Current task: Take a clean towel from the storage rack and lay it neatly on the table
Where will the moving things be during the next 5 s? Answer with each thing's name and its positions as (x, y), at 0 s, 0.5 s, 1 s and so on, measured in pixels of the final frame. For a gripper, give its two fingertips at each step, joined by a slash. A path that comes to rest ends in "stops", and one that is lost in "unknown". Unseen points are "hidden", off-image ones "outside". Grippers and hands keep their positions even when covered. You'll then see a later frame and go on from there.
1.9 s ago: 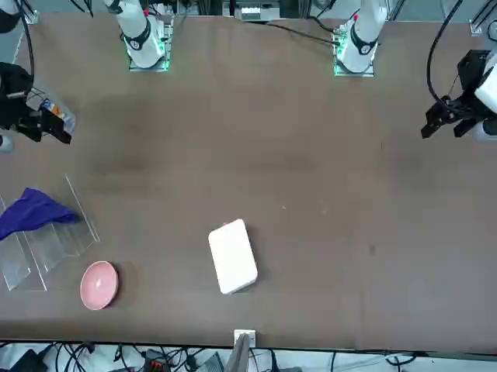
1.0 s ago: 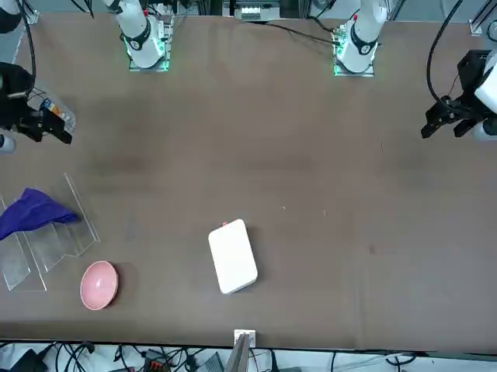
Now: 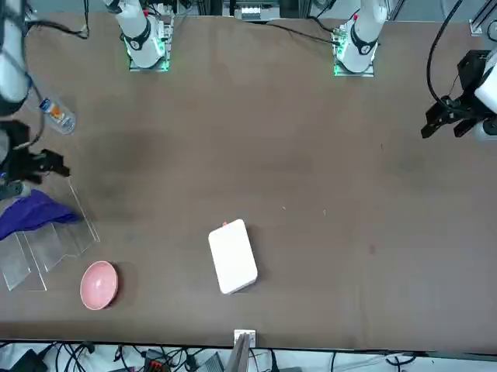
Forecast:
left gripper: (68, 174)/(38, 182) (18, 202)/(0, 209) outside outside outside outside (8, 233)/(2, 239) outside outside outside outside

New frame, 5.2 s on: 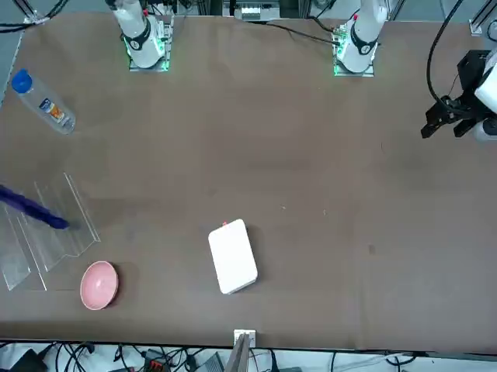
purple towel: (31, 207) (54, 183) (81, 182) (99, 184) (117, 187) (132, 188) (140, 188) (147, 188) (153, 188) stops
left gripper: outside (26, 179)/(24, 182) (59, 177)/(57, 180) (86, 174)/(84, 177) (113, 171)/(110, 174) (137, 170)/(135, 174) (155, 178)/(153, 181) (173, 186)/(171, 189) (188, 191)/(186, 194) (192, 176)/(187, 178) (189, 169)/(181, 169)

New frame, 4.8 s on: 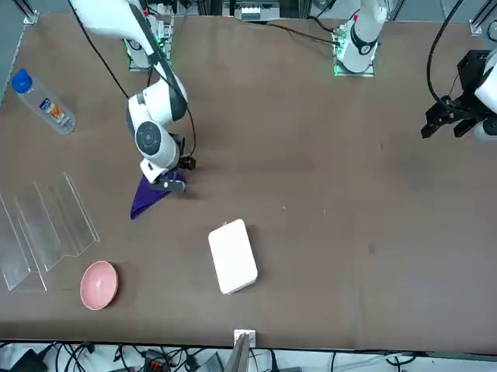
left gripper: (194, 167)/(186, 168) (185, 170)/(176, 170) (184, 174)/(175, 174) (185, 178)/(176, 178) (186, 183)/(177, 182) (186, 184)/(178, 183) (188, 183)/(180, 183) (191, 182)/(183, 181) stops

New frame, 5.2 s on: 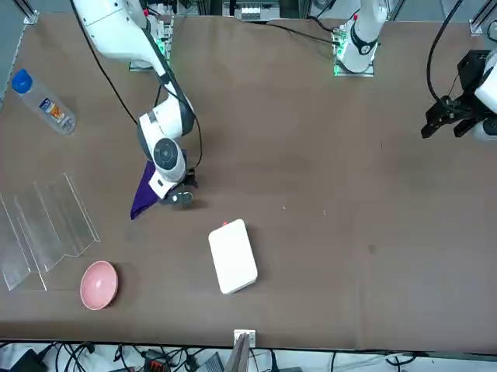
purple towel: (155, 188) (155, 188) (155, 188) (155, 188) (155, 188) (155, 188) (155, 188) (155, 188) (153, 187) (149, 186) (142, 186)
left gripper: (194, 182)/(188, 181) (195, 182)/(189, 182) (195, 182)/(190, 182) (195, 182)/(191, 182) (195, 181)/(191, 181) (194, 180)/(191, 181) (191, 179)/(187, 179) (179, 177)/(176, 178) (143, 179)/(140, 180) (116, 179)/(113, 181) (103, 175)/(100, 177)

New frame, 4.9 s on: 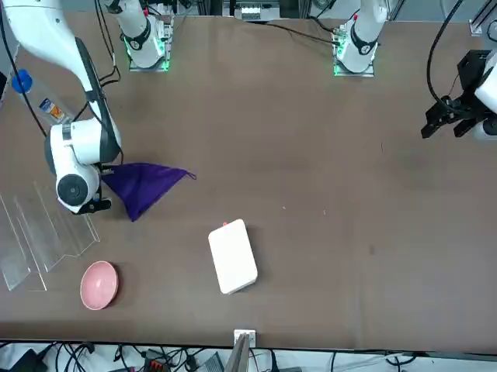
left gripper: (103, 176)/(101, 177) (102, 174)/(99, 175) (106, 172)/(96, 175) (115, 192)/(106, 194) (126, 208)/(119, 210) (140, 219)/(134, 222) (141, 223)/(134, 226) (144, 224)/(138, 227) (145, 222)/(141, 225) (146, 220)/(142, 223) (146, 219)/(142, 221)

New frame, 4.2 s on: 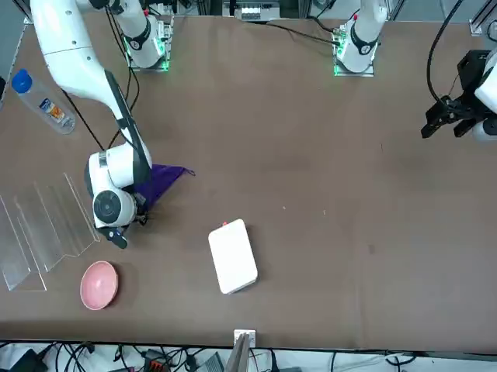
purple towel: (141, 186) (141, 186) (141, 186) (141, 186) (141, 186) (141, 186) (141, 184) (141, 179) (140, 173) (139, 167) (138, 164)
left gripper: (146, 221)/(142, 224) (146, 219)/(142, 222) (145, 218)/(143, 220) (145, 216)/(143, 219) (144, 208)/(142, 211) (144, 196)/(142, 199) (145, 179)/(142, 181) (145, 165)/(142, 167) (145, 156)/(141, 158) (145, 147)/(139, 149) (133, 144)/(127, 148)

